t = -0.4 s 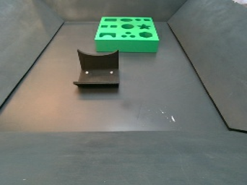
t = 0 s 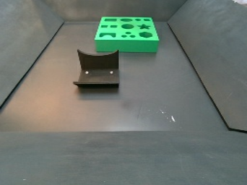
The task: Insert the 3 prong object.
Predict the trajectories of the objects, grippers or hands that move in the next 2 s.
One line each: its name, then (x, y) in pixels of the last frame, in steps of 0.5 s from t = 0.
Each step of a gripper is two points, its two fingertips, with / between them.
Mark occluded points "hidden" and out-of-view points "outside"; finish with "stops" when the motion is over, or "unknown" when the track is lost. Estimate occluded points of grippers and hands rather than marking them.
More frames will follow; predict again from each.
orange three-prong peg: hidden (132, 1) (131, 13) (133, 17) (134, 22)
robot gripper: outside outside (121, 10)/(142, 13) (123, 16)/(144, 19) (124, 21)/(145, 24)

